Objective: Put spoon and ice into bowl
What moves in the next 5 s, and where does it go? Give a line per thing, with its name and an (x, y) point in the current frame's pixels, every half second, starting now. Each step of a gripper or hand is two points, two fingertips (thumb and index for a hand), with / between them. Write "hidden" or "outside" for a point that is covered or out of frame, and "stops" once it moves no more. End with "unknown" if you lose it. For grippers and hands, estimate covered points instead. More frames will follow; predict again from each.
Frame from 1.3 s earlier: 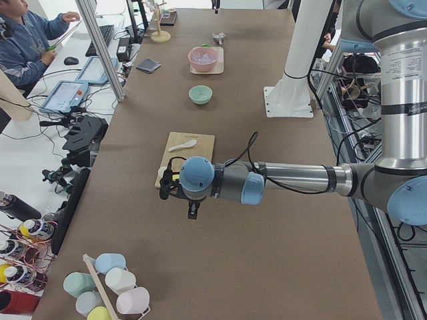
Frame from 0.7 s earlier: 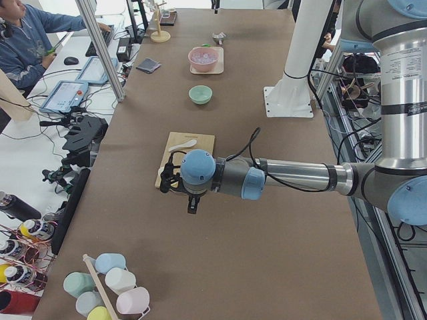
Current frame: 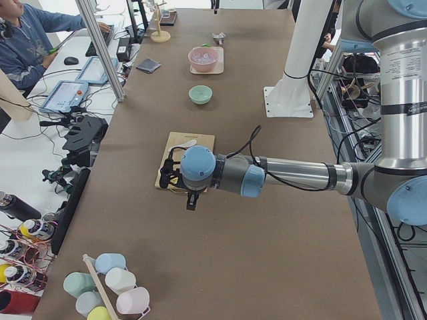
white spoon: (183, 145) (183, 145) (183, 145) (183, 145) (183, 145) (183, 145) (183, 135) (183, 114) (186, 98) (190, 92) hidden
hand on the left: (53, 53)/(57, 55) (55, 50)/(59, 51) (55, 50)/(59, 51) (55, 50)/(59, 51) (55, 50)/(59, 51) (54, 50)/(59, 51) (54, 51)/(59, 51) (54, 50)/(58, 52) (52, 55)/(56, 57) (44, 55)/(48, 56) (29, 38)/(34, 38)
hand on the right: (106, 31)/(111, 29) (59, 31)/(62, 34) (72, 31)/(75, 33) (93, 31)/(97, 32) (105, 31)/(111, 30) (104, 31)/(110, 29) (93, 34)/(98, 33) (66, 43)/(71, 44) (48, 57)/(54, 59) (40, 62)/(45, 65) (33, 44)/(35, 43)
robot's left gripper: (192, 202)/(197, 178) (189, 202)/(195, 179) (183, 171)/(184, 150) (184, 155)/(182, 139) (184, 152)/(182, 140) (186, 153)/(185, 143) (186, 147)/(186, 145) (182, 123)/(182, 122) (190, 97)/(190, 95) (198, 91)/(198, 89) (195, 96)/(195, 83)
robot's right gripper: (216, 12)/(213, 8) (215, 12)/(212, 7) (213, 10)/(209, 6) (212, 12)/(209, 8) (208, 22)/(206, 19) (207, 33)/(204, 28) (206, 36)/(204, 31) (207, 38)/(204, 33) (209, 45)/(206, 39) (211, 51)/(208, 45) (210, 55)/(206, 50)

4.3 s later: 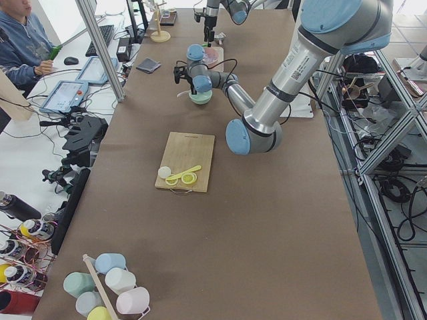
clear ice cube: (206, 58) (206, 58) (206, 58) (206, 58) (204, 57) (202, 56) (201, 64) (203, 93) (203, 94) stops
hand on the left: (49, 61)/(53, 63) (34, 44)/(40, 45) (20, 27)/(26, 26) (12, 20)/(19, 19) (13, 22)/(20, 20) (14, 22)/(21, 22) (15, 24)/(22, 23) (16, 23)/(23, 22) (17, 23)/(24, 21) (19, 23)/(26, 21) (20, 23)/(28, 20)
hand on the right: (43, 69)/(49, 73) (36, 51)/(38, 51) (29, 33)/(28, 29) (27, 23)/(24, 17) (28, 23)/(25, 17) (28, 23)/(25, 17) (29, 23)/(25, 17) (29, 23)/(26, 17) (31, 24)/(27, 18) stops
robot's left gripper: (197, 91)/(197, 90) (197, 94)/(197, 85) (190, 104)/(191, 90) (185, 110)/(187, 95) (179, 114)/(181, 99) (168, 131)/(172, 114) (171, 153)/(176, 135) (171, 160)/(177, 141) (164, 171)/(172, 152) (164, 195)/(174, 174) (179, 207)/(187, 185)
robot's right gripper: (211, 49)/(207, 44) (211, 53)/(207, 48) (209, 58)/(205, 52) (208, 59)/(205, 54) (207, 58)/(206, 57) (201, 57)/(201, 55) (202, 78)/(202, 76) (206, 81)/(206, 77) (202, 41)/(201, 35) (202, 18)/(199, 12) (205, 10)/(201, 4)

